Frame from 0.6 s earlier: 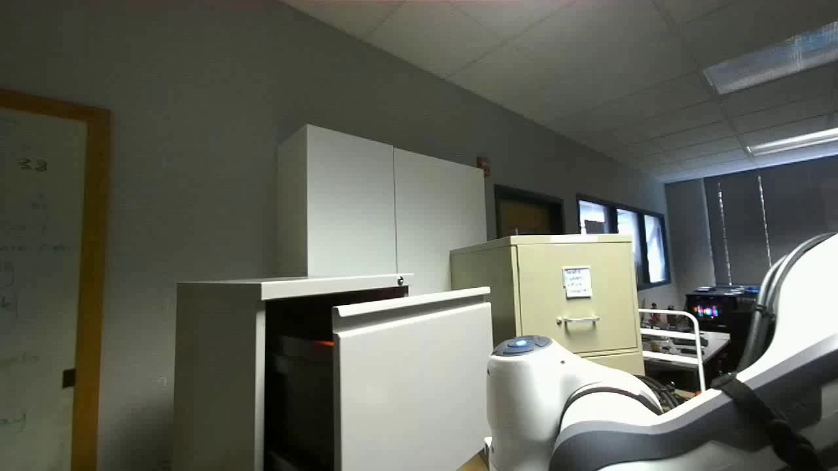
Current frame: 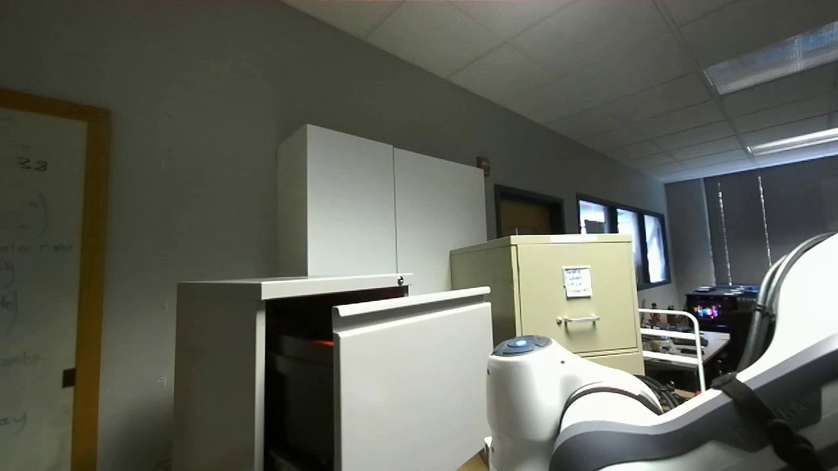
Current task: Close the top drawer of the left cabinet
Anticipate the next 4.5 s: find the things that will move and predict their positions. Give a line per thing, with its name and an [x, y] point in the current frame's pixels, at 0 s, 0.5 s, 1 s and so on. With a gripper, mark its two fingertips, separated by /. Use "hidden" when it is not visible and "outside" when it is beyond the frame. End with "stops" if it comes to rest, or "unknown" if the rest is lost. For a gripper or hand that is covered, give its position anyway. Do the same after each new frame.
light gray cabinet drawer: [385, 390] [385, 390] [385, 390] [385, 390] [385, 390] [385, 390] [384, 390] [375, 388] [364, 385] [356, 383]
gripper: outside outside outside outside [398, 403]/[396, 403] [383, 332]/[383, 332] [385, 322]/[384, 322] [375, 327]/[375, 327] [359, 312]/[358, 312] [340, 310]/[339, 310]

